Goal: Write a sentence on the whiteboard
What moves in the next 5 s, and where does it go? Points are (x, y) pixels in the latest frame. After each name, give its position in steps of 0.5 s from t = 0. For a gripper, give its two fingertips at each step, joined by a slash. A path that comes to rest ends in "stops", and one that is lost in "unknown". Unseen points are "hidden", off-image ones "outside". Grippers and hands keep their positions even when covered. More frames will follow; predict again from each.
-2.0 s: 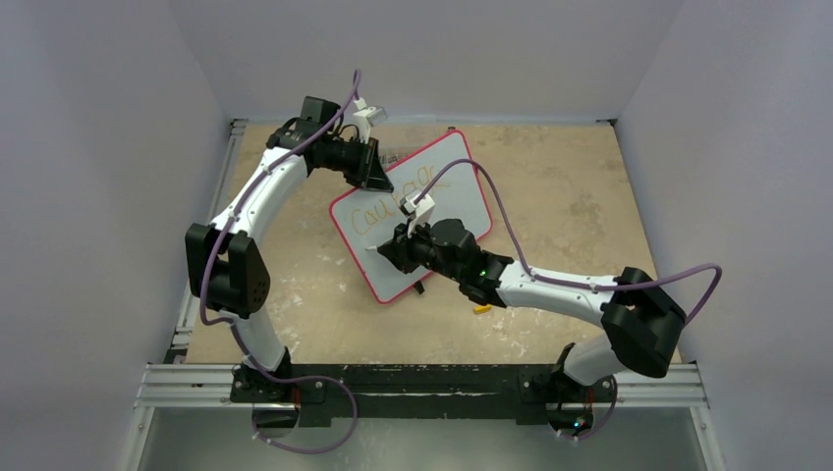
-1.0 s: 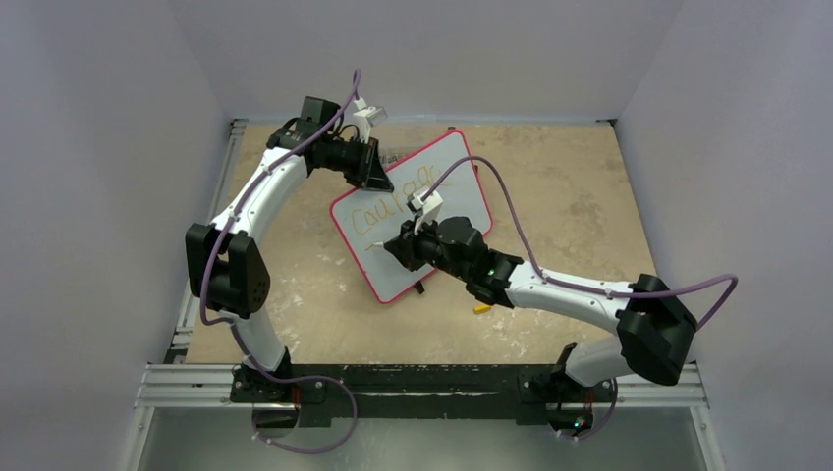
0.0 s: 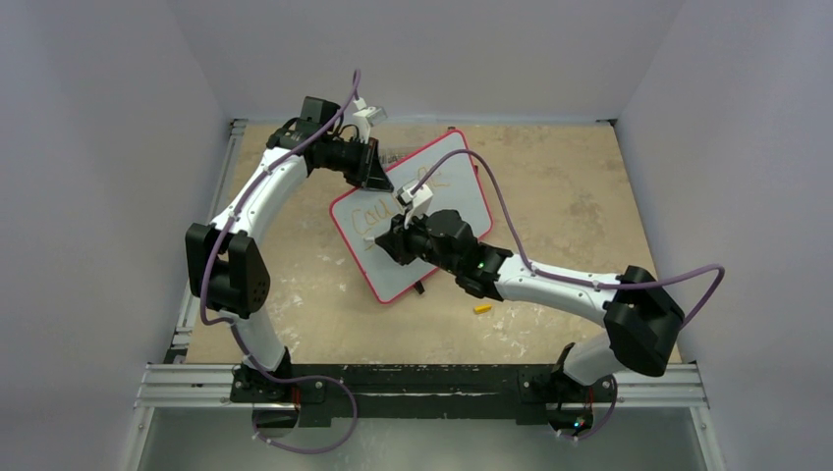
white marker pen: (380, 242) (392, 256) (397, 260) (398, 248) (402, 240) (402, 233) (401, 237) (404, 245) (406, 237) (402, 232) (404, 230)
robot's right gripper: (379, 239)/(380, 238) (391, 254)/(392, 253) (398, 258)/(399, 257) (398, 245)/(399, 244) (401, 238)/(402, 237) (401, 230)/(403, 230) (399, 231)/(400, 231) (404, 243)/(405, 243) (409, 239)/(410, 238) (403, 228)/(404, 228) (398, 229)/(399, 228)

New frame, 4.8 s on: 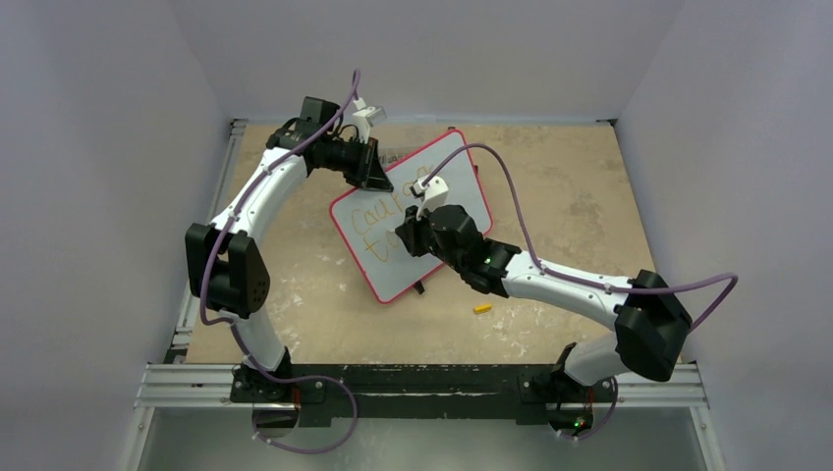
white marker pen: (401, 232) (410, 227) (432, 222) (441, 221) (434, 219) (428, 215) (424, 218) (426, 223) (431, 226) (432, 230) (425, 231)
robot's right gripper: (399, 228)/(400, 228) (403, 225)/(404, 224) (435, 221)/(436, 220) (440, 219)/(441, 219) (432, 216)/(433, 216) (427, 211)/(428, 211) (421, 214)/(422, 213) (423, 221)/(424, 220) (430, 220)/(431, 220) (432, 228)/(433, 228) (423, 228)/(424, 227)

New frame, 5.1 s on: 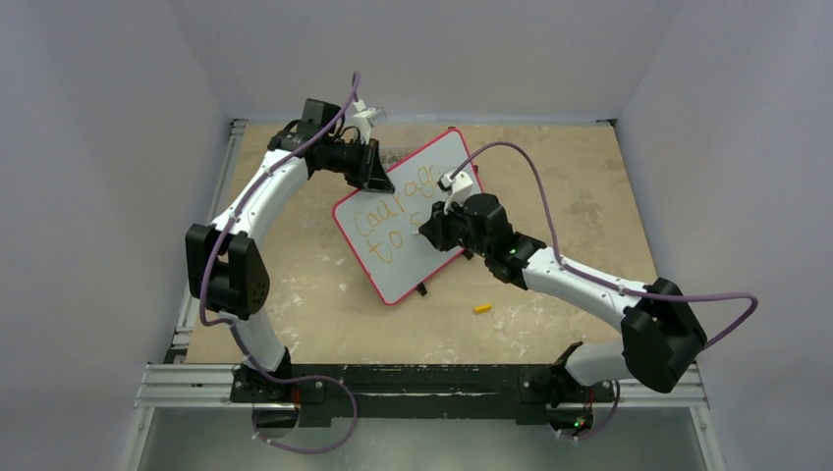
white marker pen: (423, 232) (431, 212) (434, 213) (439, 210) (443, 206) (438, 200) (437, 203) (442, 219) (445, 213) (449, 207) (456, 202)
robot's right gripper: (422, 228)/(423, 227) (434, 207)/(435, 207) (433, 211)/(434, 211) (439, 207)/(440, 207) (443, 204)/(444, 204) (437, 196)/(439, 196) (435, 198)/(436, 198) (442, 216)/(443, 216) (447, 217)/(448, 217) (449, 205)/(450, 205) (456, 200)/(457, 200)

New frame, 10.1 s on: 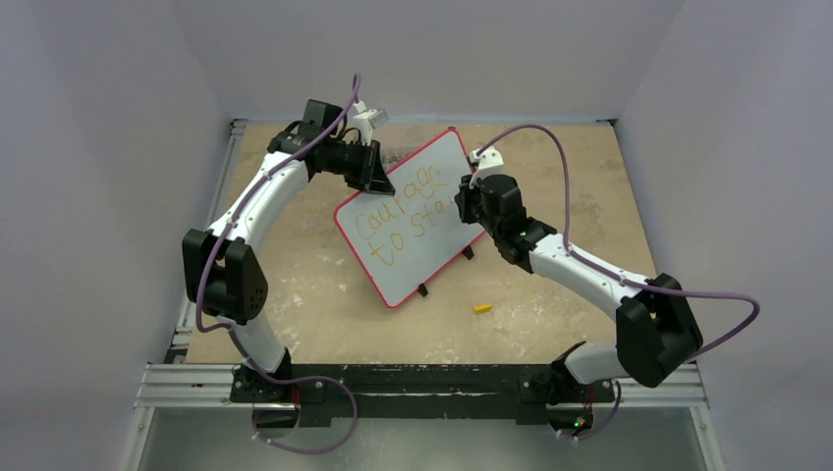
white marker pen: (459, 199) (459, 198) (457, 188) (462, 190) (467, 196) (476, 188) stops
robot's right gripper: (457, 197)/(458, 196) (456, 195)/(457, 195) (455, 185)/(456, 185) (460, 183)/(461, 183) (464, 196)/(465, 196) (474, 186)/(475, 185) stops

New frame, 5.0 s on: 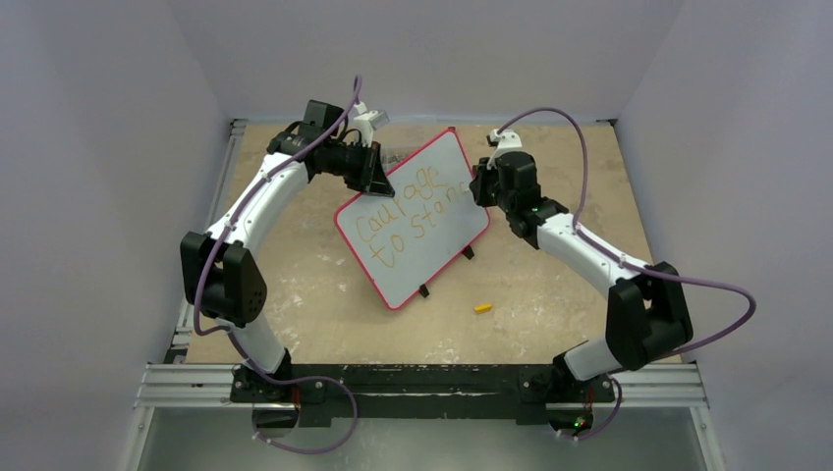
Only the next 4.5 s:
white marker pen: (474, 186) (472, 172) (473, 179) (476, 185) (479, 187) (479, 191) (460, 222) (441, 241) (426, 256) (420, 261)
robot's right gripper: (472, 184)/(473, 184) (470, 171)/(471, 171) (469, 171)/(470, 171) (473, 185)/(474, 184) (477, 186)/(479, 186) (479, 188)/(480, 188) (460, 218)/(461, 218) (439, 242)/(440, 241) (423, 252)/(424, 252) (420, 259)/(420, 258)

